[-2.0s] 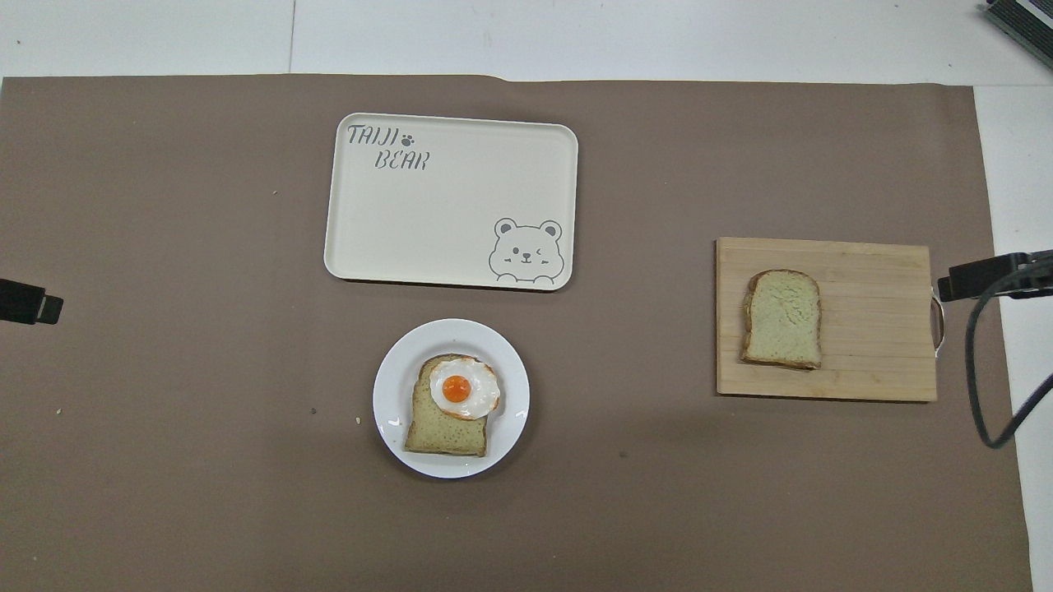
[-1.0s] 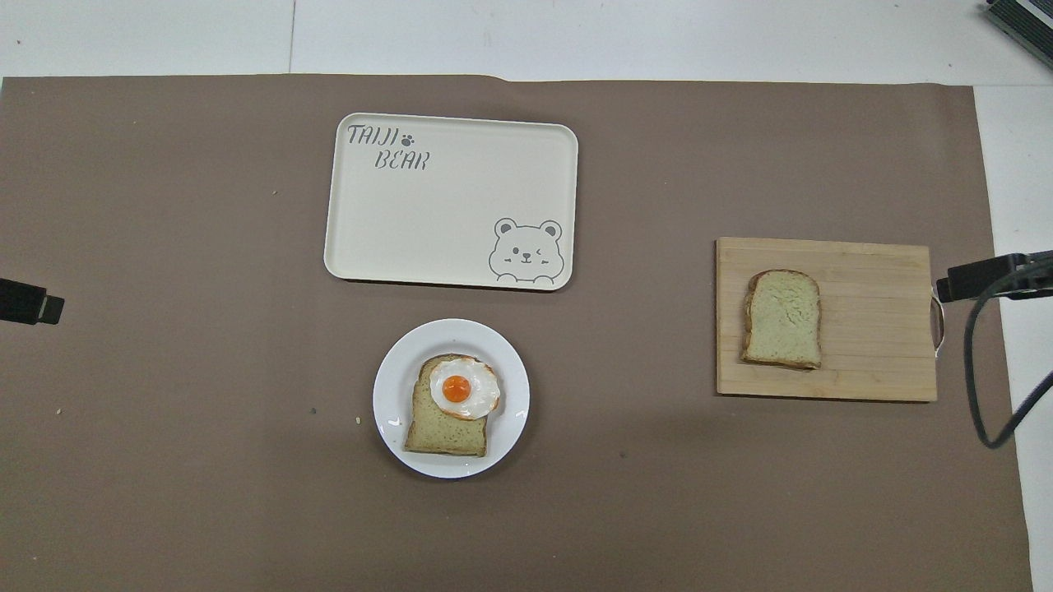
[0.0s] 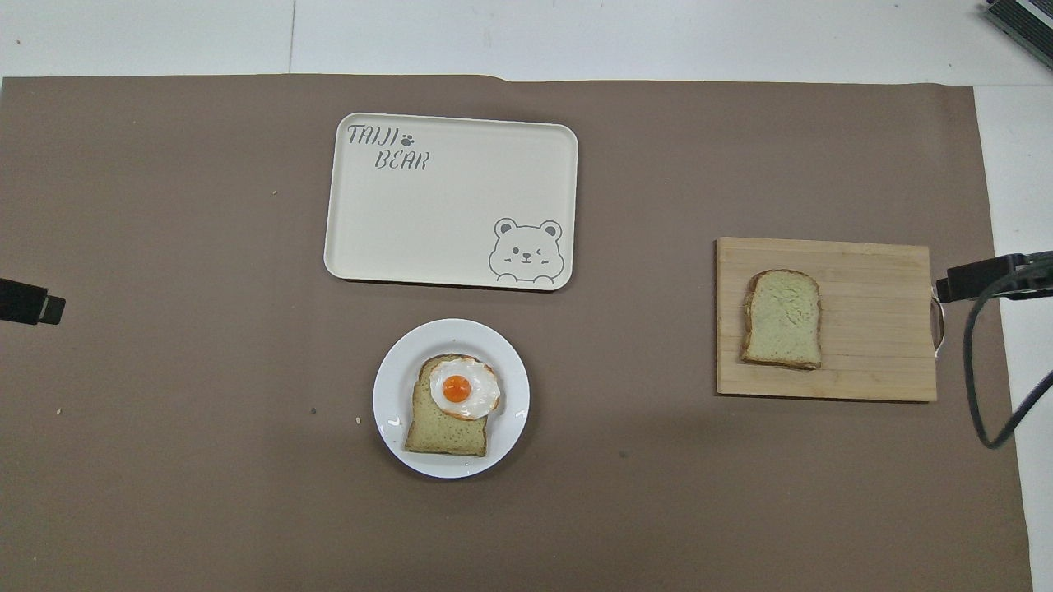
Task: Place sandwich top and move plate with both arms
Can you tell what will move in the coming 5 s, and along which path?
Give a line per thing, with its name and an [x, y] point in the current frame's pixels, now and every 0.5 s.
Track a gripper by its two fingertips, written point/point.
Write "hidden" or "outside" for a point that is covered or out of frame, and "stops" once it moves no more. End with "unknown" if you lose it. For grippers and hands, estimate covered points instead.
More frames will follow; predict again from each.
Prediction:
robot's right gripper: [1039, 285]/[946, 291] [1039, 285]/[946, 291] [1039, 285]/[946, 291] [1038, 285]/[945, 290] [1029, 284]/[941, 287] [955, 279]/[882, 281] [900, 272]/[838, 273] [858, 275]/[804, 278] [832, 293]/[783, 294] [816, 296]/[787, 296] [808, 296]/[796, 295]

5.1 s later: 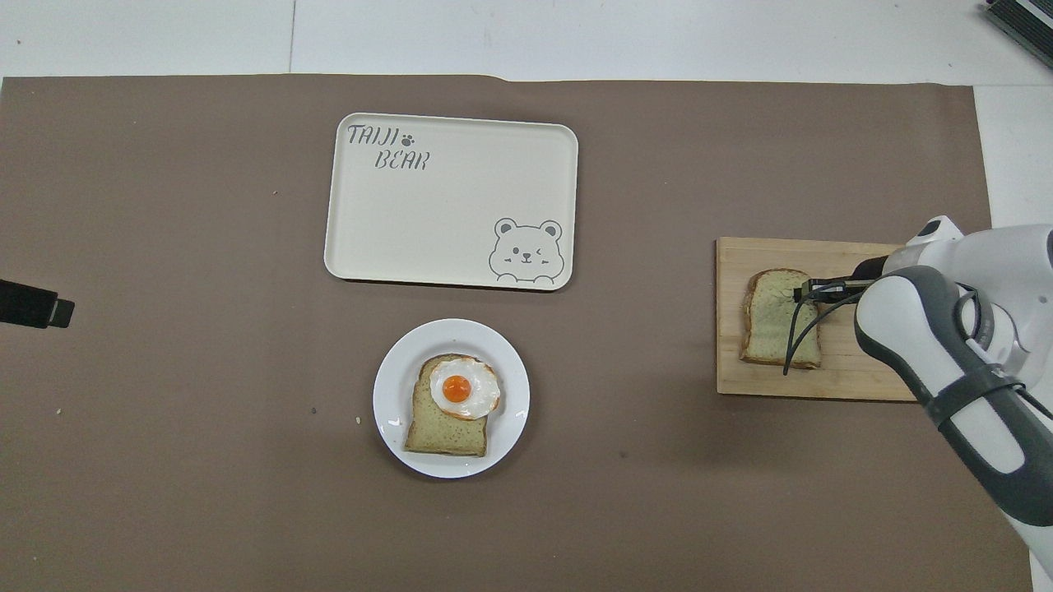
plain bread slice: [782, 319] [782, 319] [789, 328] [725, 346] [608, 362] [512, 384] [473, 386] [441, 396] stops
robot's right gripper: [808, 296]/[796, 295] [806, 286]/[801, 286] [819, 299]/[814, 298] [749, 320]/[743, 319] [635, 333]/[628, 332] [546, 353]/[540, 353] [502, 359]/[496, 359] [467, 368]/[460, 368] [473, 371]/[466, 372] [479, 371]/[470, 372] [514, 336]/[463, 344]

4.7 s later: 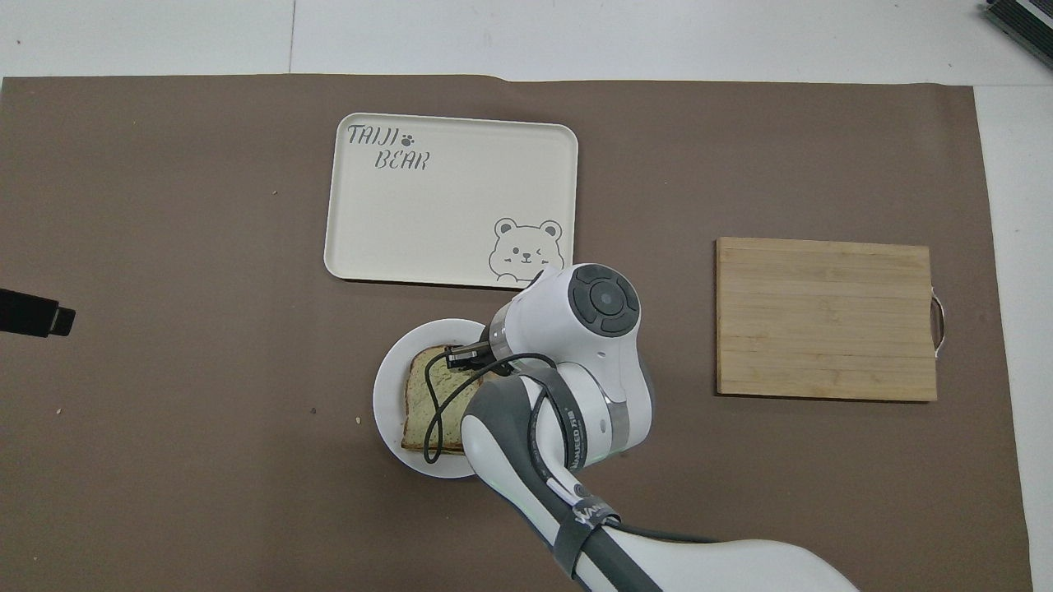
robot's left gripper: [61, 321]/outside [84, 328]/outside [120, 376]/[34, 355] [147, 380]/[66, 359] [227, 391]/[159, 375] [325, 382]/[269, 374] [398, 380]/[353, 377] [397, 385]/[363, 382] [395, 399]/[369, 396] [390, 404]/[381, 404] [390, 404]/[386, 404]
robot's right gripper: [487, 361]/[462, 365] [554, 311]/[493, 322] [650, 288]/[584, 301] [752, 321]/[682, 327] [869, 310]/[795, 304] [936, 287]/[852, 285] [993, 280]/[898, 281] [1006, 300]/[908, 302] [1014, 309]/[918, 319] [1045, 306]/[946, 318] [1042, 307]/[944, 320]

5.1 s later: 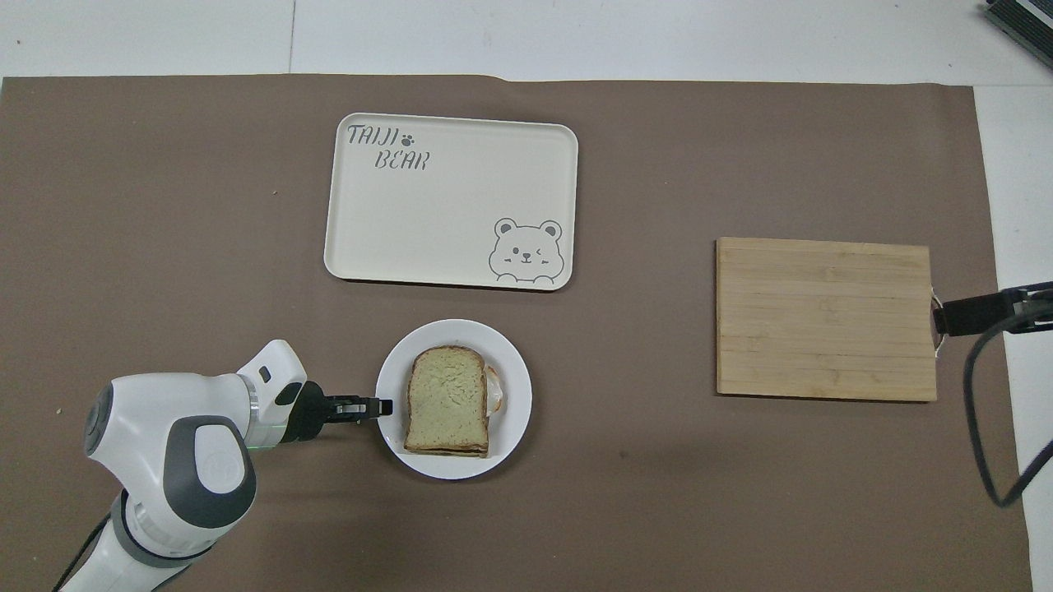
plain bread slice: [448, 400] [453, 402] [445, 402] [435, 389] [412, 322] [396, 266] [417, 222] [438, 191] [438, 179] stops
white round plate: [454, 400] [458, 402] [446, 402] [437, 389] [418, 323] [402, 268] [424, 226] [445, 195] [444, 182] stops
bread slice with fried egg: [452, 406] [458, 409] [448, 408] [438, 396] [417, 330] [402, 274] [424, 231] [445, 200] [443, 187] stops
robot's left gripper: [391, 404]/[386, 404] [394, 409]/[390, 409] [381, 410]/[379, 410] [369, 400]/[367, 400] [349, 336]/[348, 336] [325, 269]/[324, 270] [351, 240]/[350, 241] [384, 216]/[383, 217] [376, 196]/[376, 197] [383, 200]/[382, 201] [385, 203]/[384, 204]

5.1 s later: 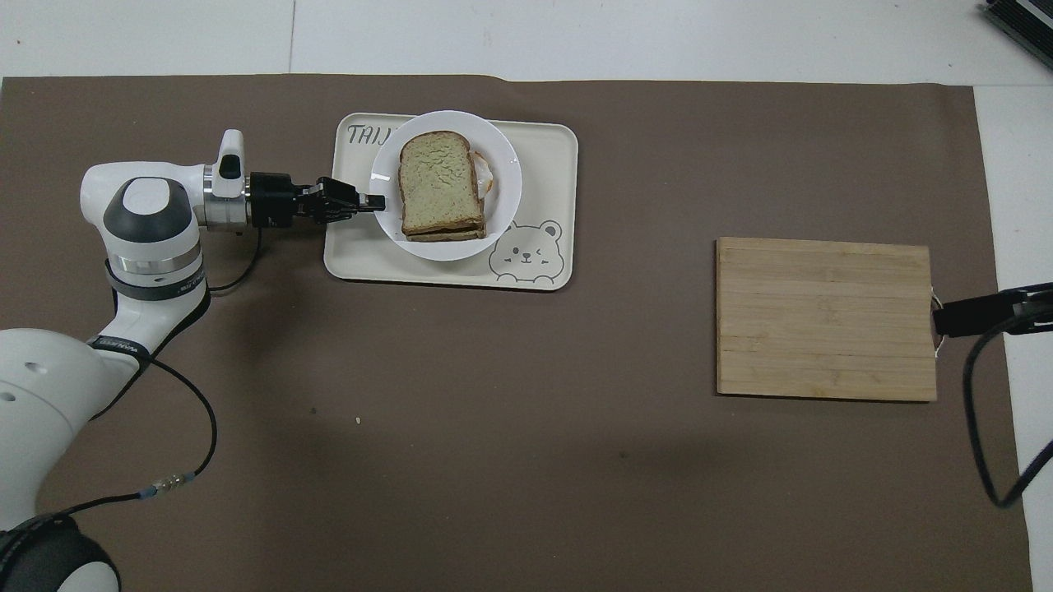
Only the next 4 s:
robot's left gripper: [384, 202]/[383, 203] [386, 202]/[385, 203] [386, 196]/[383, 199] [381, 187]/[363, 196] [327, 191]/[273, 184] [240, 187]/[165, 166] [141, 252]/[44, 223] [67, 312]/outside [54, 312]/outside

